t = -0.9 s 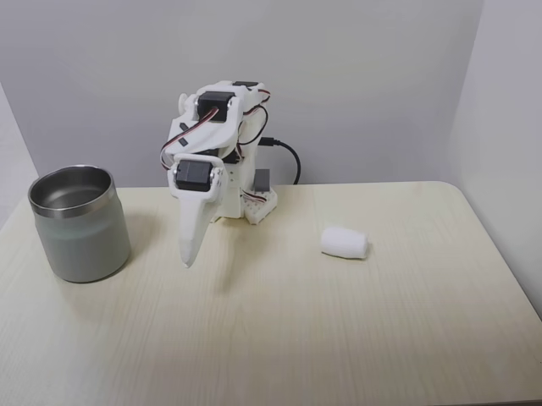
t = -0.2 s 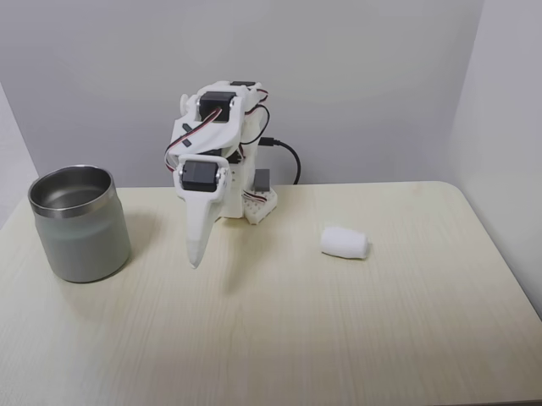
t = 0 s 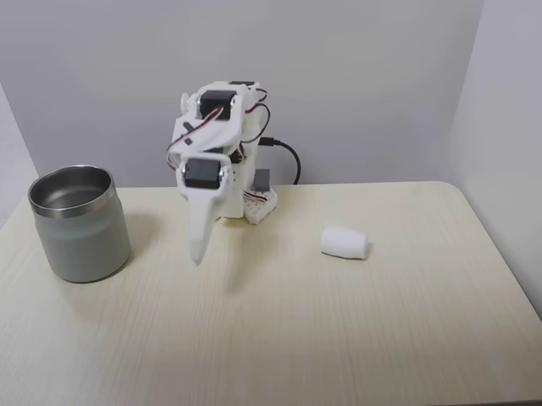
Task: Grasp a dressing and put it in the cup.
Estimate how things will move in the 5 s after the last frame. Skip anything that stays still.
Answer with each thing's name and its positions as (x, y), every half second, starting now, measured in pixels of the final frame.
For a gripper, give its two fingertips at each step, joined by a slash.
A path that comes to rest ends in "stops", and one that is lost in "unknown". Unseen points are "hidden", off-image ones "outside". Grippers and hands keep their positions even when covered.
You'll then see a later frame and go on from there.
white rolled dressing: (344, 243) (344, 243) (344, 243) (344, 243) (344, 243) (343, 243) (334, 244) (351, 212) (347, 178) (272, 173) (172, 169)
white robot gripper: (198, 260)/(197, 265) (235, 193)/(240, 195) (298, 172)/(325, 166) (329, 188)/(377, 167) (324, 238)/(372, 213) (324, 262)/(359, 237) (327, 260)/(349, 240) (345, 228)/(366, 214) (335, 194)/(359, 187) (256, 186)/(272, 186) (162, 174)/(159, 176)

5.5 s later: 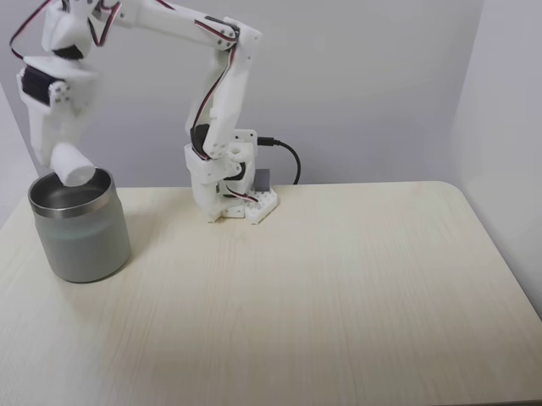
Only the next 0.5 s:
white robot gripper: (69, 162)/(46, 167) (69, 168)/(33, 176)

